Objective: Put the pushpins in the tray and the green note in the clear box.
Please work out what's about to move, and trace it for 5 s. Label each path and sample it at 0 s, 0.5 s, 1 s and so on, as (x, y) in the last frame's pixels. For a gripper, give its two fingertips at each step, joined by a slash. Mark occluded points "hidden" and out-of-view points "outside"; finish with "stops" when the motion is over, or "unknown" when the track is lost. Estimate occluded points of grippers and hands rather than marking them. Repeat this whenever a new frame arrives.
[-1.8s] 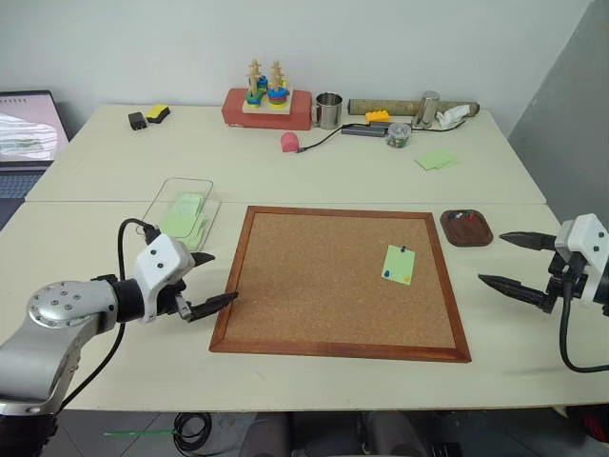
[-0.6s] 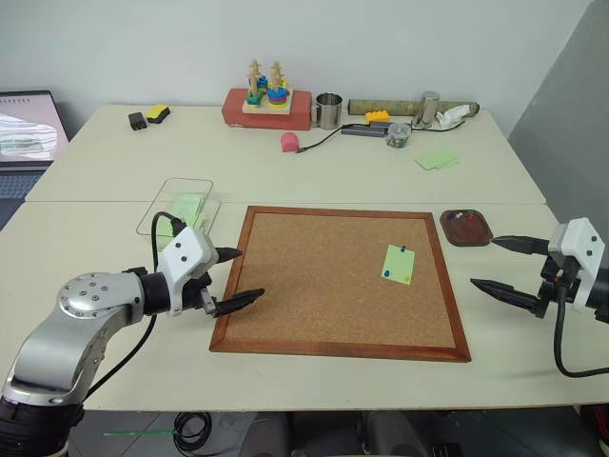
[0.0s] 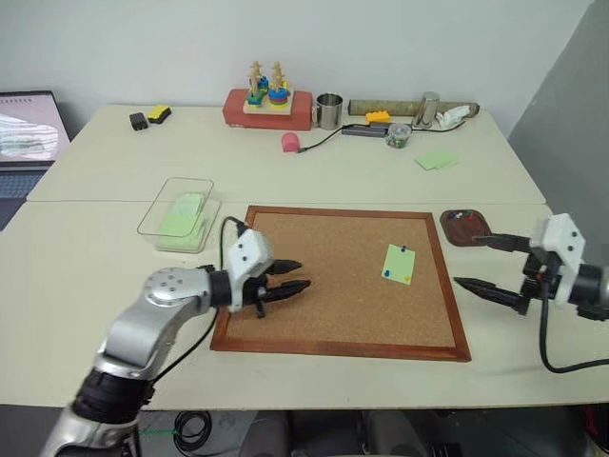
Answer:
dark blue pushpin: (403, 248) (403, 248) (406, 249) (406, 249) (406, 244) (415, 231) (446, 225) (462, 229) stops
left gripper: (303, 265)/(311, 283) (324, 276)/(326, 281) (330, 278)/(331, 281) stops
right gripper: (474, 238)/(453, 278) (429, 232)/(409, 264) (416, 234)/(398, 258) (408, 244)/(402, 252) (406, 242)/(404, 245) (414, 229)/(414, 231) (445, 222)/(444, 225) (466, 217)/(460, 222) (443, 241)/(430, 257) (421, 265)/(406, 286) (413, 272)/(405, 283)

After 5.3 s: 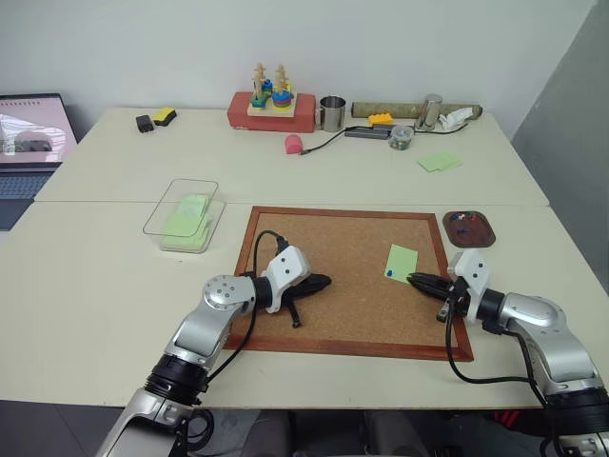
yellow pushpin: (410, 278) (404, 269) (415, 253) hidden hidden hidden (477, 238) (477, 238) (477, 238) hidden (477, 238)
blue pushpin: (389, 273) (389, 273) (389, 273) (389, 273) (389, 273) (389, 273) (389, 273) (389, 273) (389, 268) (386, 246) (363, 248)
green paper note: (402, 264) (400, 259) (401, 265) (401, 265) (401, 265) (401, 265) (401, 265) (401, 265) (402, 258) (400, 230) (375, 223)
left gripper: (331, 278)/(331, 281) (330, 279)/(331, 282) (330, 279)/(330, 282) (330, 280)/(330, 283) (331, 281)/(331, 284) (331, 281)/(332, 284) (331, 281)/(331, 284) (331, 281)/(331, 284) (331, 280)/(332, 283) (332, 267)/(338, 273) (344, 226)/(359, 232)
right gripper: (409, 275)/(406, 278) (403, 268)/(402, 270) (416, 251)/(413, 254) (474, 221)/(471, 224) (470, 227)/(459, 235) (427, 234)/(407, 258) (399, 259)/(384, 281) (391, 265)/(385, 274) (388, 264)/(386, 267) (386, 243)/(384, 246) (363, 247)/(361, 249)

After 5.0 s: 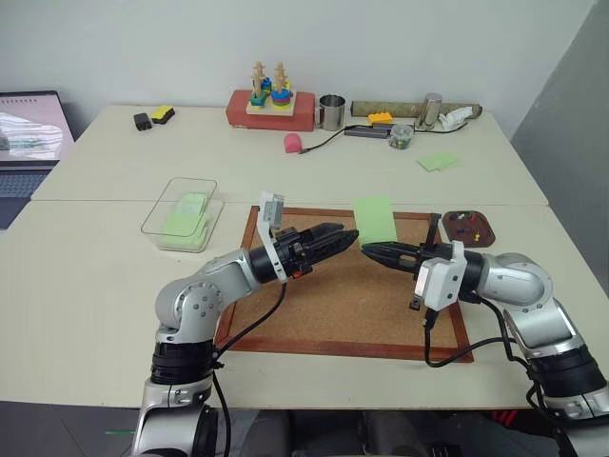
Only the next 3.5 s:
blue pushpin: (363, 248) (359, 246) (357, 241) (393, 216) (478, 227) hidden hidden hidden
green paper note: (375, 223) (368, 224) (362, 225) (356, 226) (344, 230) (287, 218) (216, 202) (145, 187)
left gripper: (344, 226)/(359, 232) (350, 226)/(362, 231) (354, 228)/(360, 231) (354, 231)/(357, 232) (343, 236)/(345, 238) (287, 224)/(289, 225) (217, 208)/(219, 210) (147, 192)/(149, 194)
right gripper: (363, 247)/(361, 249) (359, 244)/(357, 247) (356, 239)/(355, 242) (392, 215)/(391, 218) (479, 227)/(476, 229) (449, 216)/(440, 231) (407, 200)/(397, 227) (366, 184)/(354, 223)

